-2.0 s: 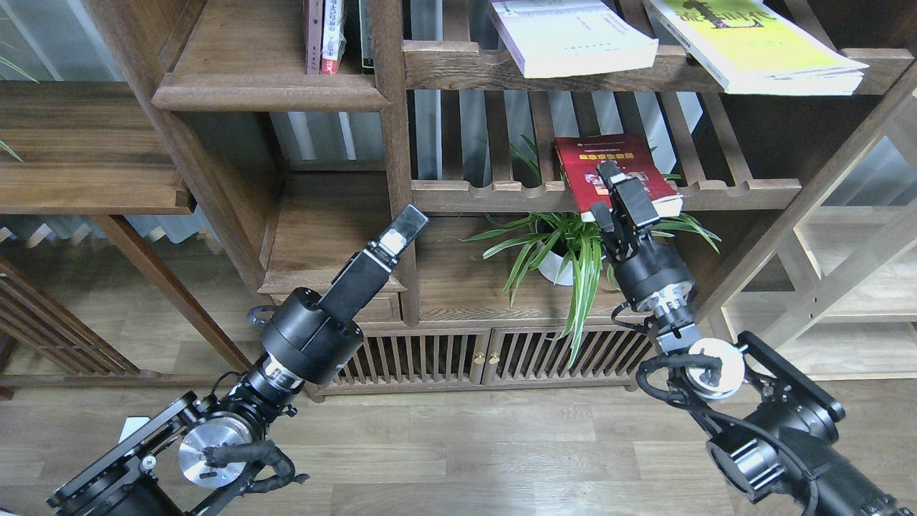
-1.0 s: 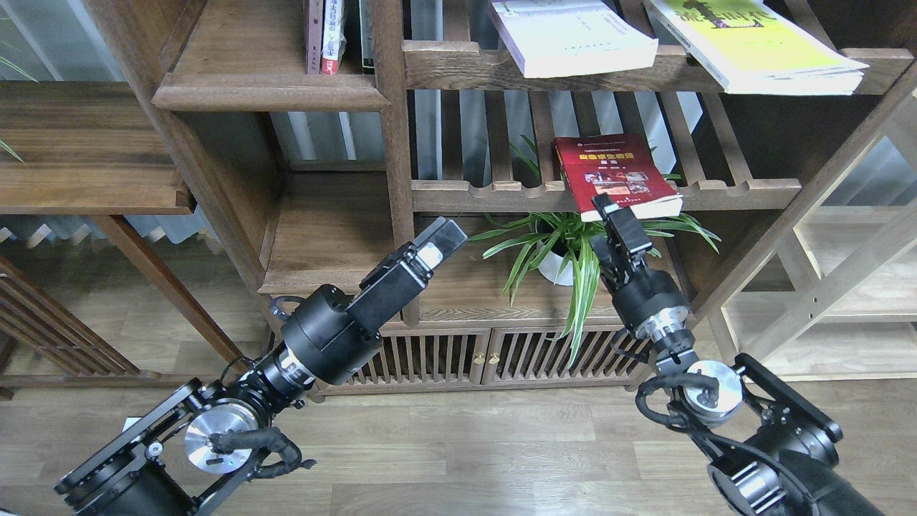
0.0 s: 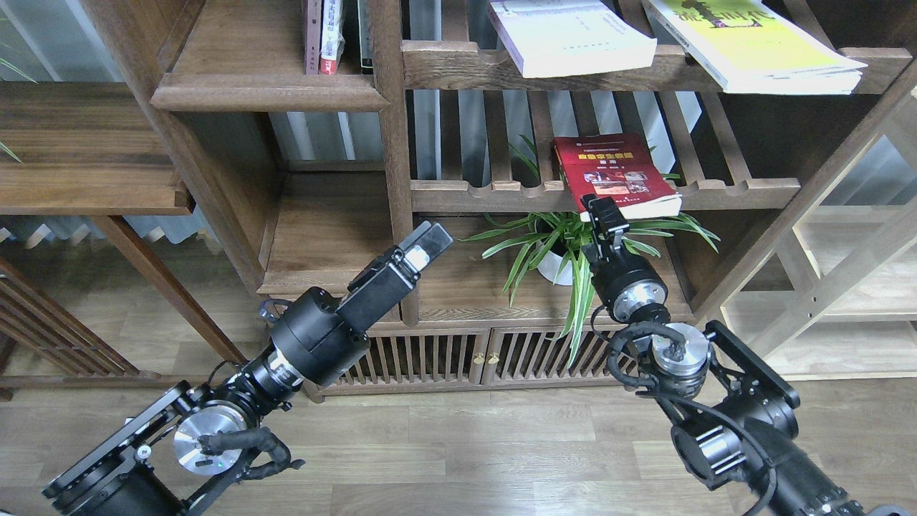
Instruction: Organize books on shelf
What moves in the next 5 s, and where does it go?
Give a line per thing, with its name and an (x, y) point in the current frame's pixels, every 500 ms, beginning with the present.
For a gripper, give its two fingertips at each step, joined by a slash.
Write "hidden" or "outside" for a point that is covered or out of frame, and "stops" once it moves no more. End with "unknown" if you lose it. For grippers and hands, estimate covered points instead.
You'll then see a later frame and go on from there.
red book: (618, 176) (618, 176) (618, 176) (618, 176) (618, 176) (618, 176) (620, 165) (623, 161) (614, 151) (589, 178) (522, 232)
robot's left gripper: (423, 194)/(481, 265) (430, 210)/(486, 282) (427, 224)/(483, 295) (426, 228)/(483, 298) (426, 228)/(483, 298) (425, 227)/(481, 297) (423, 227)/(480, 296) (421, 225)/(478, 293) (399, 219)/(456, 280) (390, 212)/(450, 265) (382, 224)/(440, 272)
robot's right gripper: (617, 222)/(562, 238) (642, 211)/(586, 223) (640, 212)/(585, 221) (644, 197)/(589, 206) (638, 196)/(599, 202) (630, 192)/(598, 197) (620, 179)/(617, 180) (623, 180)/(621, 180) (613, 176)/(611, 176) (587, 217)/(586, 217) (529, 256)/(528, 256)

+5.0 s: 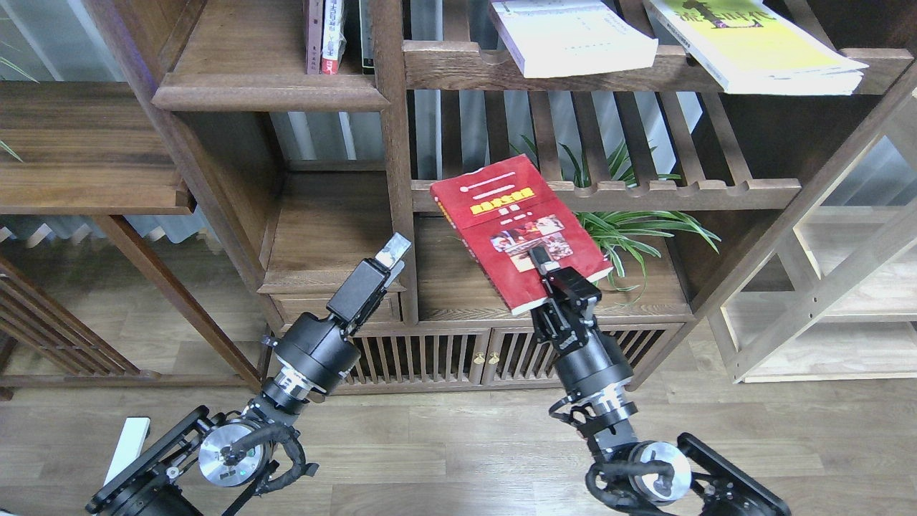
red book: (520, 234) (450, 222) (431, 231) (407, 244) (388, 259) (390, 261) (390, 259) (391, 257) (349, 231) (289, 195) (229, 158)
robot's left gripper: (382, 224)/(440, 272) (384, 221)/(444, 264) (360, 224)/(414, 275) (339, 220)/(391, 271) (349, 210)/(399, 258) (365, 221)/(401, 257) (375, 225)/(396, 245) (389, 234)/(391, 236) (387, 237)/(388, 238) (322, 242)/(323, 243) (231, 132)/(231, 132)
robot's right gripper: (527, 256)/(526, 256) (467, 246)/(465, 246) (446, 255)/(444, 256) (425, 267)/(423, 268) (403, 283)/(400, 284) (398, 286)/(395, 288) (393, 291)/(390, 293) (400, 288)/(376, 305) (413, 286)/(363, 325) (471, 256)/(421, 284) (497, 272)/(450, 303)

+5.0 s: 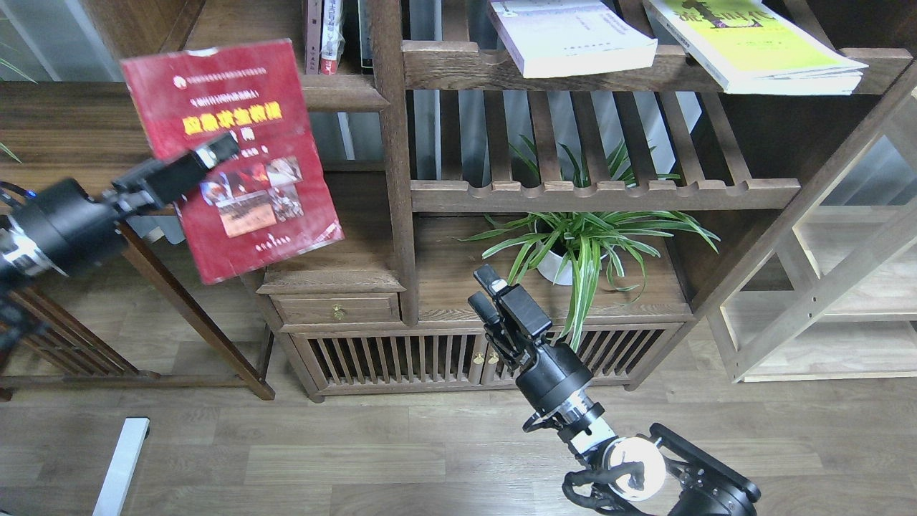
red book: (232, 161) (194, 106) (173, 60) (142, 26) (164, 5) (169, 0) (189, 0) (209, 0) (233, 0) (257, 0) (262, 0)
robot's left gripper: (234, 135)/(234, 135) (166, 56)/(166, 56) outside outside outside outside outside outside outside outside outside
robot's right gripper: (496, 271)/(450, 302) (493, 283)/(449, 316) (488, 281)/(445, 315) (484, 281)/(440, 315) (484, 281)/(440, 315) (463, 270)/(417, 305) (472, 266)/(427, 302) (478, 253)/(433, 289) (481, 251)/(436, 287) stops

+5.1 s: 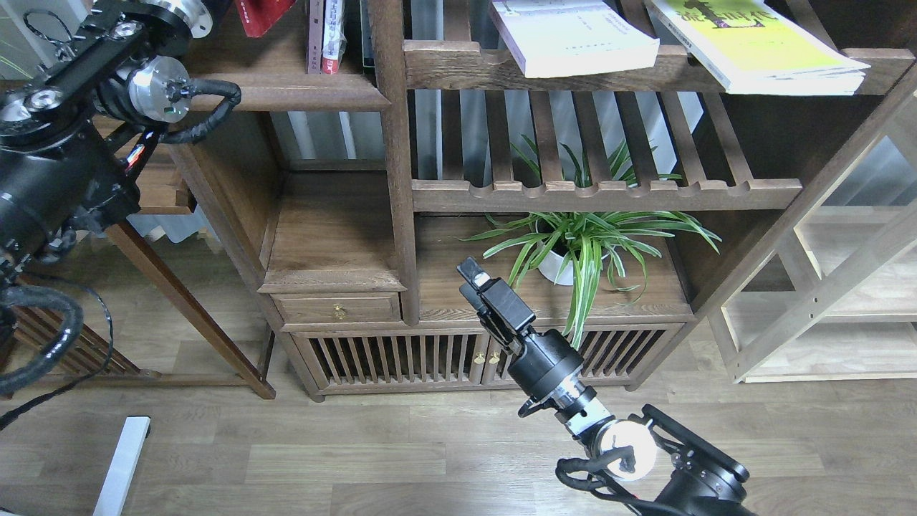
red book: (262, 0) (255, 0) (275, 14) (274, 20) (269, 27) (271, 29) (278, 26) stops
robot's right gripper: (485, 256)/(440, 291) (484, 257)/(439, 292) (486, 264)/(442, 299) (486, 265)/(441, 300) (485, 266)/(440, 302) (482, 269)/(438, 304) (481, 283)/(437, 319) (479, 288)/(435, 325) (495, 275)/(450, 310) (521, 238)/(472, 268) (565, 195)/(510, 219)

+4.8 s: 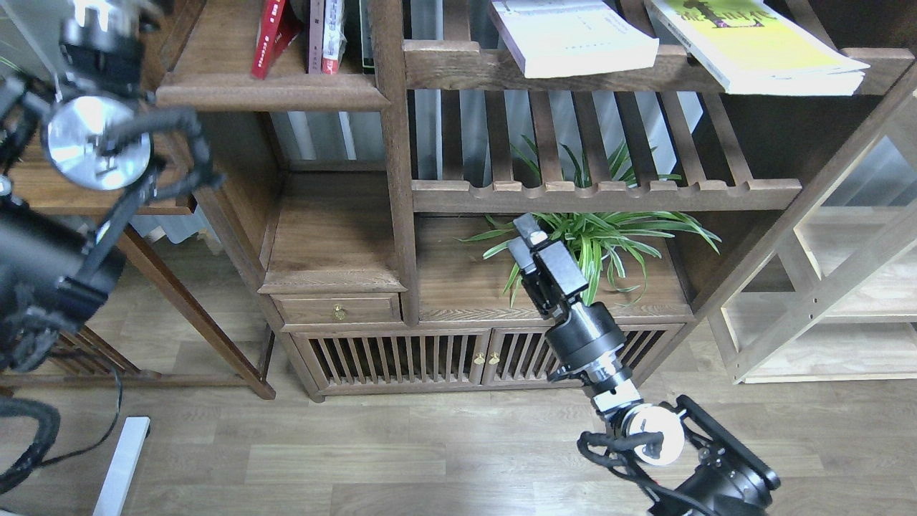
white book: (569, 30) (569, 30) (569, 30) (569, 30) (568, 30) (566, 29) (564, 29) (559, 29) (551, 31) (551, 25) (558, 20)
robot's left gripper: outside outside (305, 7)/(394, 65) (351, 79)/(430, 139) (366, 95)/(437, 157) (357, 86)/(430, 148) (348, 84)/(421, 146) (346, 86)/(420, 147) (341, 82)/(415, 143) stops
robot's right gripper: (542, 213)/(489, 241) (608, 154)/(549, 174) (634, 89)/(569, 105) (629, 78)/(568, 92) (630, 46)/(568, 63) (629, 32)/(572, 48) (629, 37)/(583, 52) (620, 34)/(585, 46) (601, 32)/(598, 33) (606, 29)/(606, 29) (613, 19)/(613, 19)

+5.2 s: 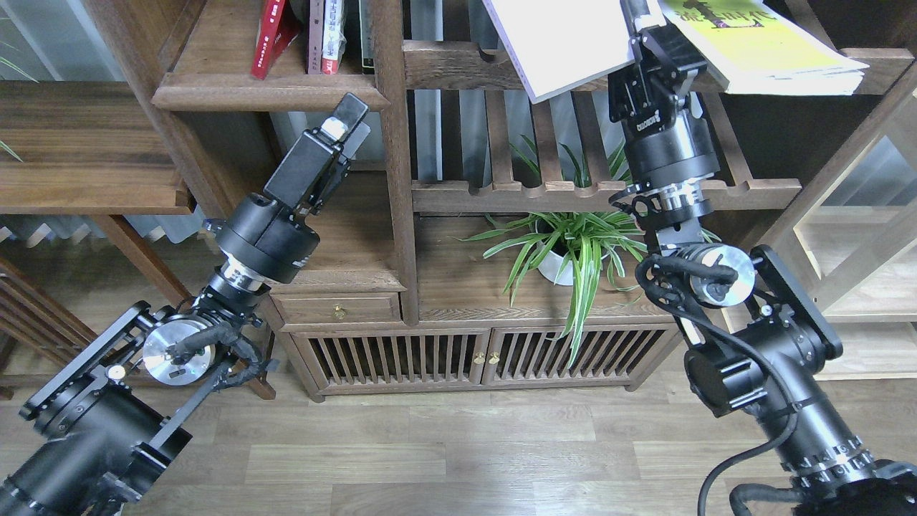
white book: (560, 19) (533, 29) (504, 42) (475, 54) (441, 55) (418, 62) (404, 63) (404, 62) (402, 62) (381, 68) (348, 79)
robot's left gripper: (335, 79)/(410, 139) (337, 60)/(413, 124) (341, 57)/(416, 123) (346, 55)/(420, 120) (367, 23)/(439, 92) (376, 28)/(440, 95) (398, 24)/(430, 55) (420, 24)/(422, 26) (405, 22)/(405, 22) (396, 27)/(396, 27) (306, 45)/(307, 45)
robot's right gripper: (613, 7)/(613, 7) (581, 30)/(581, 30) (562, 76)/(562, 76) (530, 61)/(530, 61) (485, 72)/(485, 72) (479, 74)/(479, 74) (477, 70)/(477, 71) (478, 70)/(475, 71) (513, 55)/(466, 75) (563, 33)/(499, 56) (626, 61)/(561, 85)

